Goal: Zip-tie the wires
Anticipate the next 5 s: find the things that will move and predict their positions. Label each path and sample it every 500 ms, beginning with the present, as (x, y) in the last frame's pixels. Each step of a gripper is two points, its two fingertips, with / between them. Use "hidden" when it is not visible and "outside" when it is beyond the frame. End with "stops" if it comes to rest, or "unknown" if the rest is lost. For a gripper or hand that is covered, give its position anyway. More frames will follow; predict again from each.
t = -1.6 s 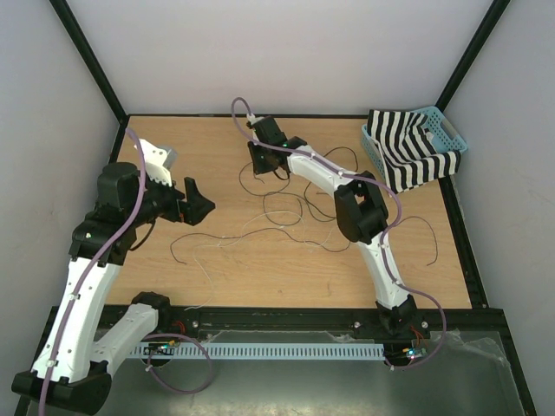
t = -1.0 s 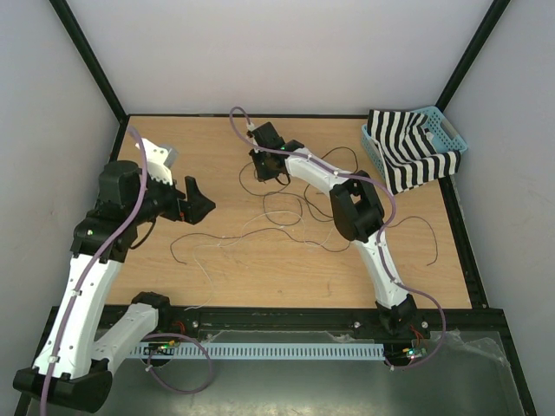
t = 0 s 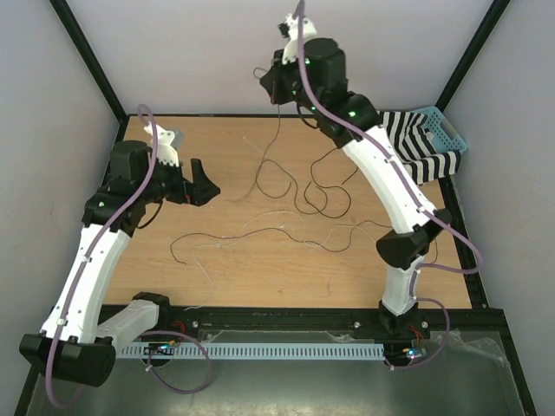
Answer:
brown wire: (266, 143) (270, 134) (273, 125) (276, 117) (277, 117) (277, 117) (274, 141) (265, 184) (263, 215) (264, 233) (263, 237)
robot's left gripper: (192, 183)/(219, 189) (205, 176)/(228, 179) (216, 185)/(236, 186) (249, 185)/(268, 186) (265, 174)/(286, 173) (284, 156)/(287, 156) (257, 172)/(258, 172) (214, 206)/(215, 206) (200, 234)/(201, 234) (194, 244)/(195, 244) (200, 250)/(201, 250)
robot's right gripper: (263, 80)/(263, 80) (273, 47)/(273, 47) (279, 31)/(279, 31) (275, 38)/(275, 38) (282, 43)/(282, 43) (294, 50)/(294, 50) (334, 73)/(334, 73) (342, 174)/(342, 174) (356, 219)/(356, 219) (355, 233)/(355, 233) (353, 241)/(353, 241)

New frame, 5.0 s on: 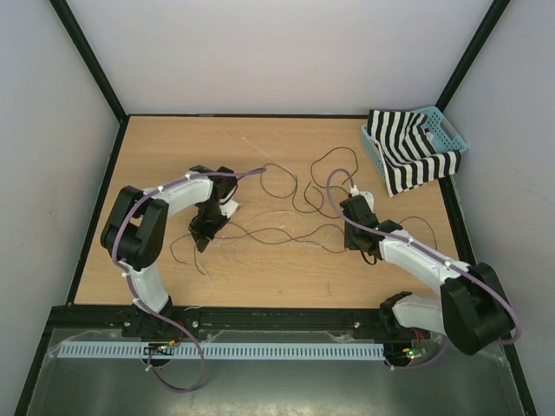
gray wire: (292, 190) (292, 190) (292, 190) (292, 190) (292, 190) (292, 190) (292, 189) (293, 189) (294, 182) (298, 168) (299, 126)
robot's left gripper: (201, 250)/(201, 251) (200, 253)/(204, 255) (193, 244)/(209, 254) (185, 211)/(212, 223) (175, 180)/(206, 191) (177, 189)/(206, 203) (178, 190)/(208, 205) (180, 190)/(209, 204) (183, 188)/(211, 202) (203, 161)/(228, 174) (220, 137)/(241, 147)
robot's right gripper: (352, 241)/(352, 241) (349, 240)/(350, 240) (342, 230)/(360, 230) (329, 202)/(357, 202) (299, 178)/(322, 178) (290, 172)/(306, 171) (293, 176)/(301, 175) (296, 179)/(298, 178) (301, 164)/(301, 164) (313, 115)/(313, 115) (332, 35)/(332, 35)

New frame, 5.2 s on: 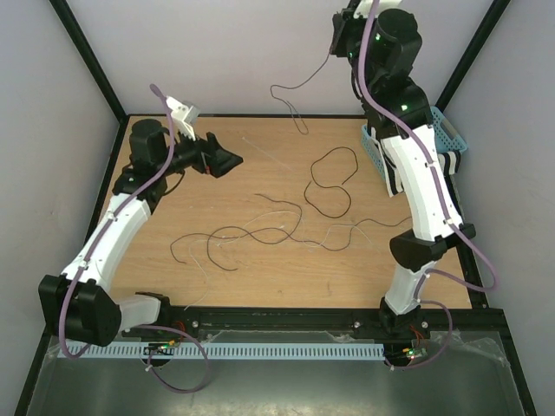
gray wire: (299, 97) (293, 134) (294, 140) (295, 146) (298, 159) (300, 158) (300, 157) (300, 159) (300, 157) (303, 160) (287, 174)
robot's left gripper: (221, 148)/(241, 158) (220, 182)/(238, 190) (221, 228)/(233, 217) (235, 235)/(249, 221) (252, 221)/(270, 209) (258, 222)/(276, 211) (268, 214)/(287, 204) (278, 223)/(298, 214) (282, 214)/(303, 207) (287, 209)/(302, 204) (277, 204)/(277, 203)
robot's right gripper: (338, 16)/(338, 16) (327, 30)/(327, 30) (328, 42)/(328, 42) (319, 52)/(319, 52) (323, 54)/(323, 54) (325, 56)/(325, 56) (324, 57)/(324, 57) (326, 57)/(326, 57) (327, 56)/(327, 56) (333, 60)/(333, 60) (344, 71)/(344, 71)

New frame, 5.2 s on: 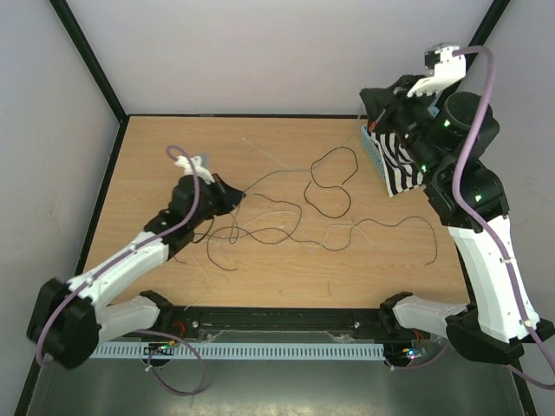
gray wire: (280, 180) (281, 226) (276, 236) (274, 251) (274, 253) (271, 245) (270, 238) stops
black wire: (332, 183) (332, 183) (332, 183) (332, 183) (332, 183) (332, 183) (332, 183) (332, 183) (332, 183) (331, 181) (334, 146)
robot's left gripper: (244, 194)/(244, 194) (180, 207)/(181, 207) (178, 227)/(178, 227) (180, 234)/(181, 234) (181, 237)/(183, 236) (172, 240)/(189, 232) (162, 221)/(190, 208) (167, 188)/(196, 182) (181, 196)/(208, 193) (185, 195)/(211, 194) (190, 192)/(214, 192)
robot's right gripper: (365, 90)/(365, 90) (385, 158)/(385, 158) (389, 195)/(389, 195) (373, 213)/(373, 213) (362, 216)/(366, 217) (352, 206)/(368, 207) (346, 191)/(370, 192) (324, 173)/(346, 173) (303, 174)/(322, 173) (312, 169)/(312, 169) (330, 90)/(330, 90)

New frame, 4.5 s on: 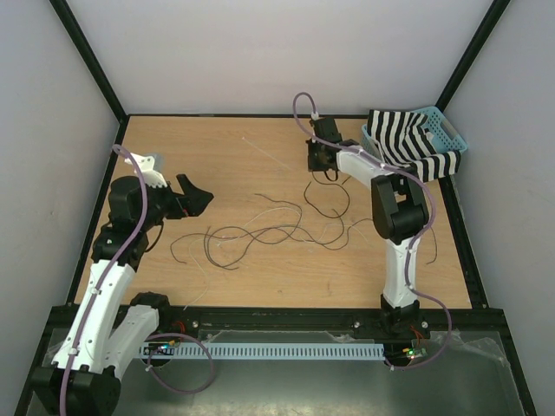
black wire: (331, 181) (335, 144) (334, 119) (317, 140) (304, 158) (309, 162) (314, 163) (317, 163) (317, 167) (317, 166) (328, 161)
robot's left gripper: (185, 195)/(211, 194) (190, 192)/(214, 192) (200, 173)/(221, 173) (224, 166)/(241, 171) (252, 158)/(268, 164) (281, 158)/(296, 165) (307, 171)/(311, 173) (297, 159)/(304, 162) (291, 145)/(299, 150) (306, 165)/(314, 171) (308, 170)/(308, 170)
robot's right gripper: (312, 168)/(312, 168) (331, 86)/(331, 86) (328, 72)/(328, 72) (314, 105)/(314, 105) (308, 120)/(308, 120) (311, 125)/(311, 125) (319, 125)/(319, 125) (320, 125)/(320, 125) (320, 129)/(320, 129) (320, 128)/(320, 128) (326, 131)/(326, 131)

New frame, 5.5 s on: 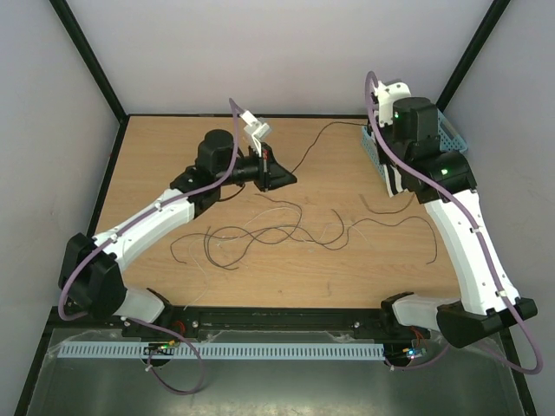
black wire: (361, 159) (334, 185) (307, 211) (292, 221) (285, 226) (283, 230) stops
robot's left gripper: (296, 179)/(297, 179) (280, 214)/(281, 215) (234, 225)/(235, 225) (215, 240)/(216, 240) (207, 252)/(208, 251) (200, 265)/(210, 261) (171, 232)/(198, 221) (162, 208)/(191, 199) (165, 210)/(194, 202) (167, 212)/(196, 204) (168, 213)/(197, 205)
robot's right gripper: (385, 142)/(385, 142) (364, 193)/(364, 193) (331, 205)/(333, 204) (310, 207)/(326, 200) (316, 204)/(338, 195) (318, 202)/(342, 193) (307, 188)/(332, 179) (267, 151)/(288, 143) (260, 154)/(276, 148) (263, 157)/(276, 151) (266, 161)/(276, 156)

